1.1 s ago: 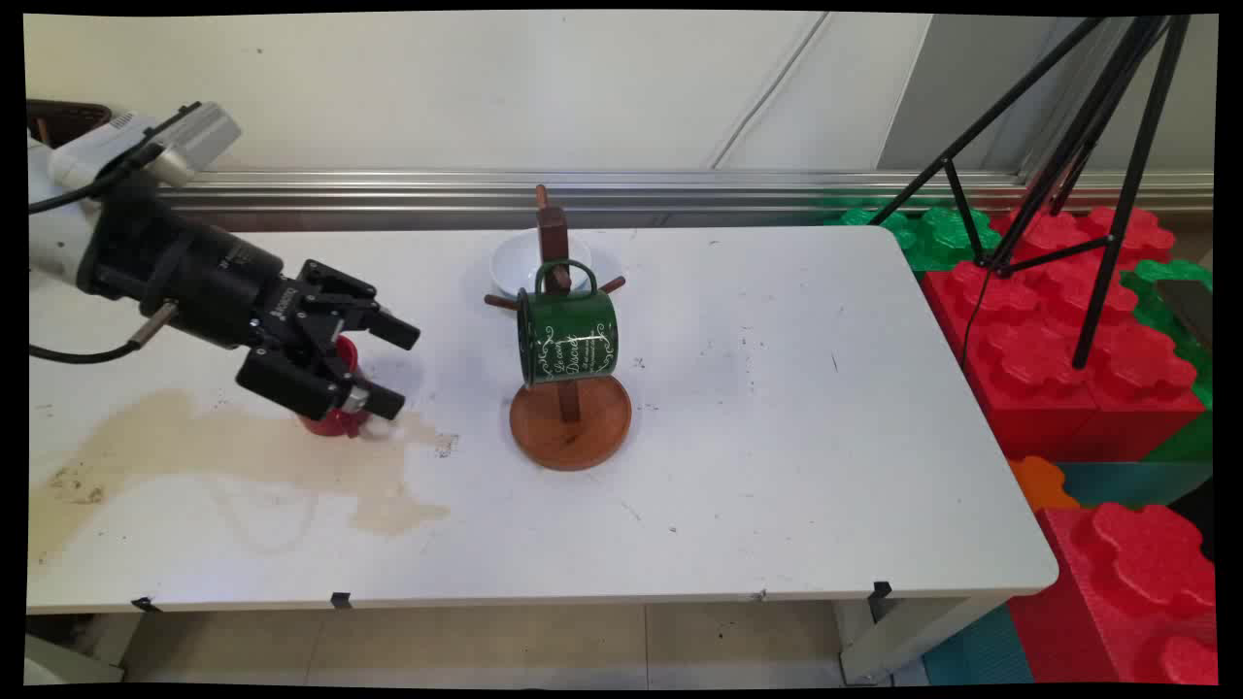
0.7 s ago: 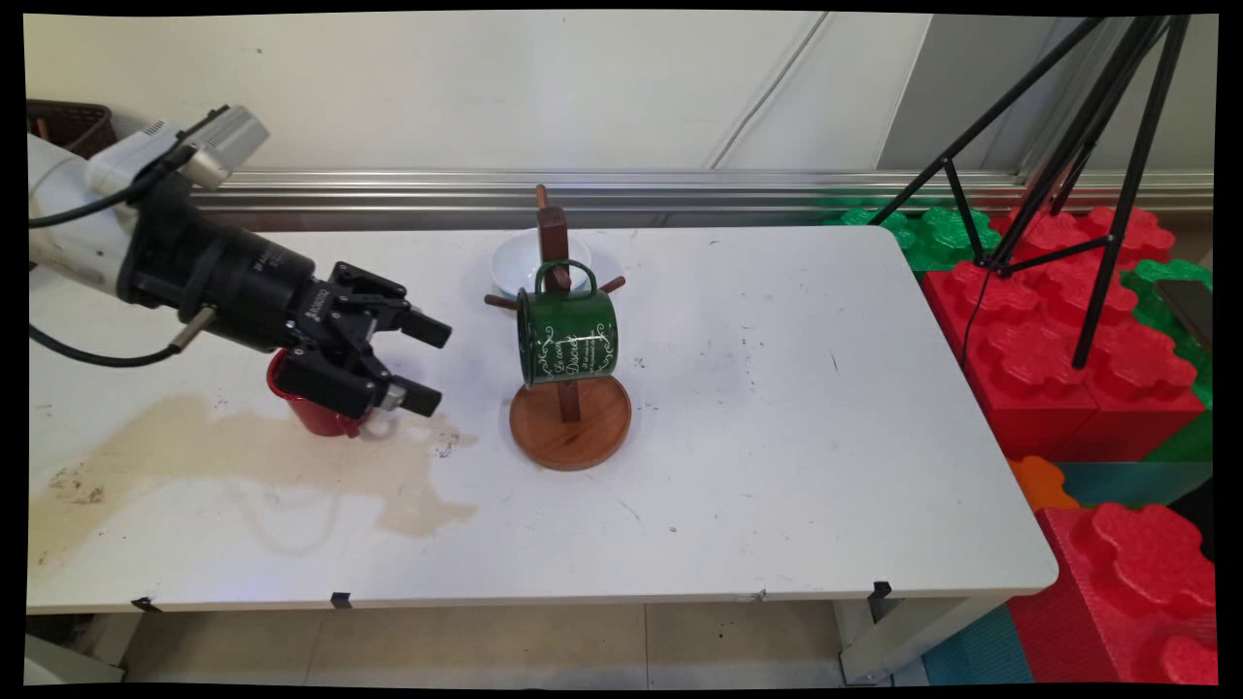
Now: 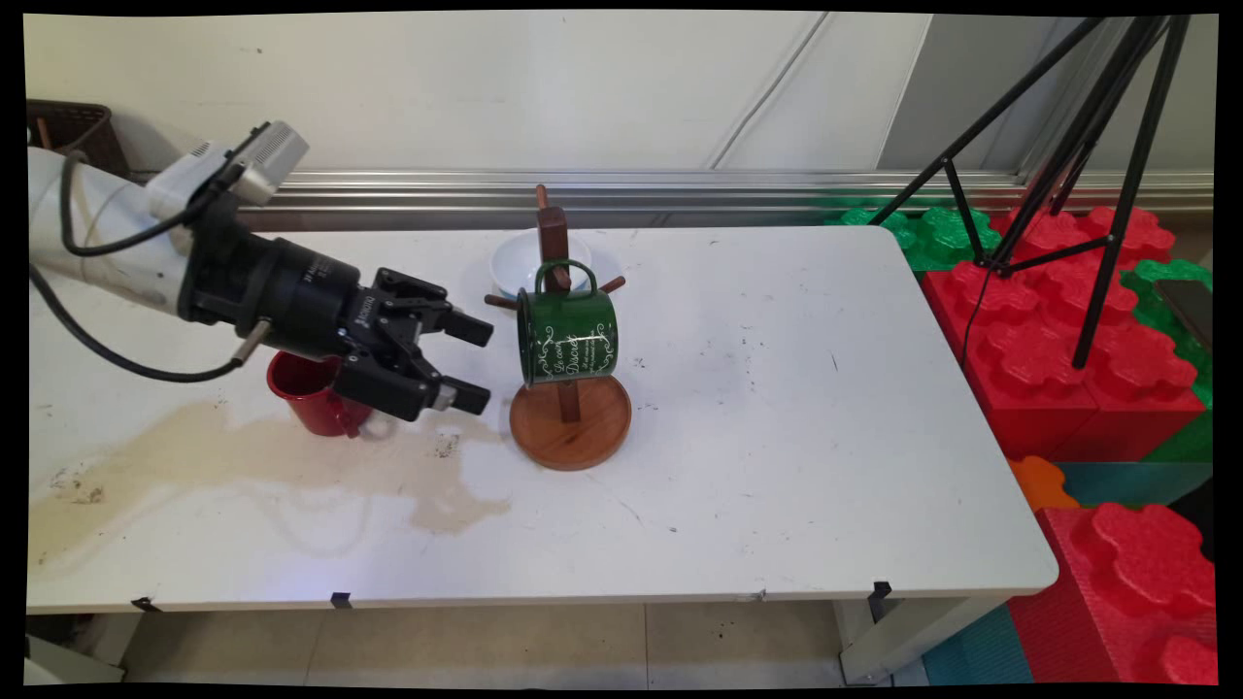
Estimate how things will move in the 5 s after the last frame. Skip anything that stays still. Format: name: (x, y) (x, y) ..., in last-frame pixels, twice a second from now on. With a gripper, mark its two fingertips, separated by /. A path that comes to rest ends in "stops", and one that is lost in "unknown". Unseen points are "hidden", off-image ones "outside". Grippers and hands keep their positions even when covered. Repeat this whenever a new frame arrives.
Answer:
green mug with white lettering: (569, 332) (569, 332) (569, 332) (571, 332) (579, 333) (580, 335) (574, 332) (568, 329) (558, 336) (539, 356) (498, 391)
black two-finger gripper: (484, 402)/(489, 336) (515, 398)/(513, 332) (536, 396)/(534, 332) (554, 386)/(552, 338) (561, 372)/(561, 360) (558, 374)/(558, 362) (549, 369)/(551, 358) (540, 364)/(543, 353) (528, 369)/(532, 359) (506, 386)/(510, 374) (464, 420)/(468, 408)

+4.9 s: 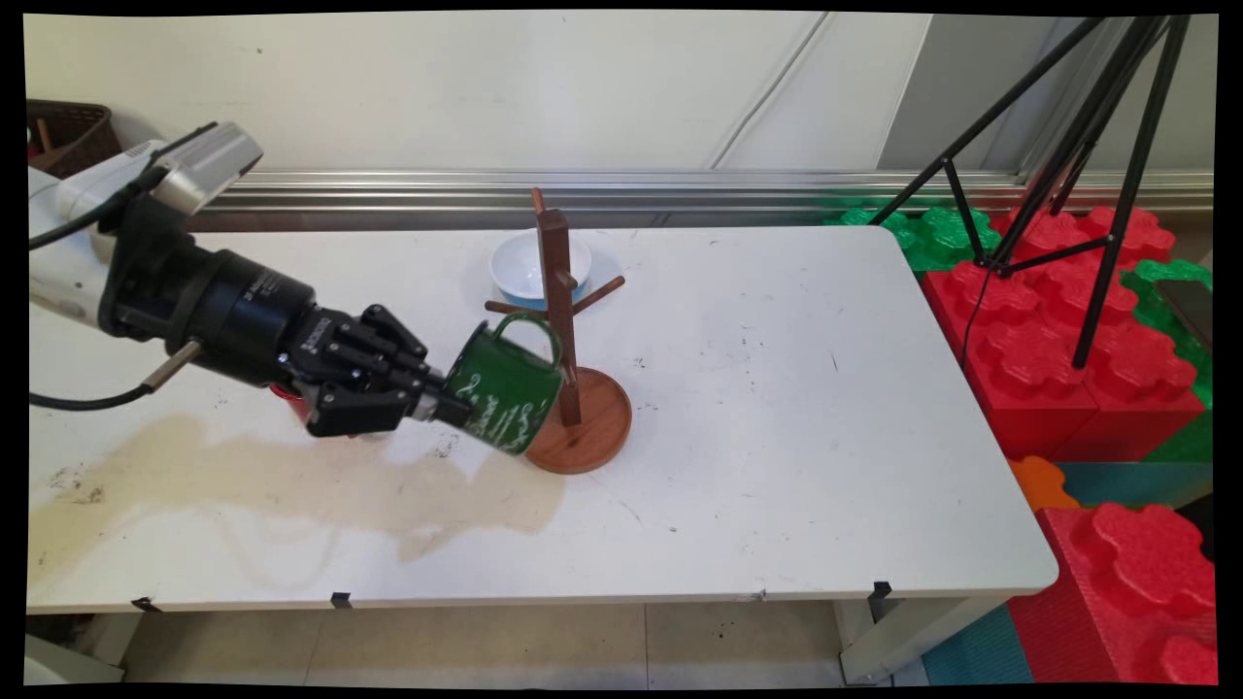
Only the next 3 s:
green mug with white lettering: (503, 386) (464, 418) (429, 439) (405, 447) (386, 450) stops
black two-finger gripper: (470, 415)/(474, 404) (426, 446)/(432, 434) (386, 466)/(393, 454) (362, 474)/(370, 462) (348, 478)/(355, 466) (355, 476)/(362, 464) (363, 474)/(369, 462)

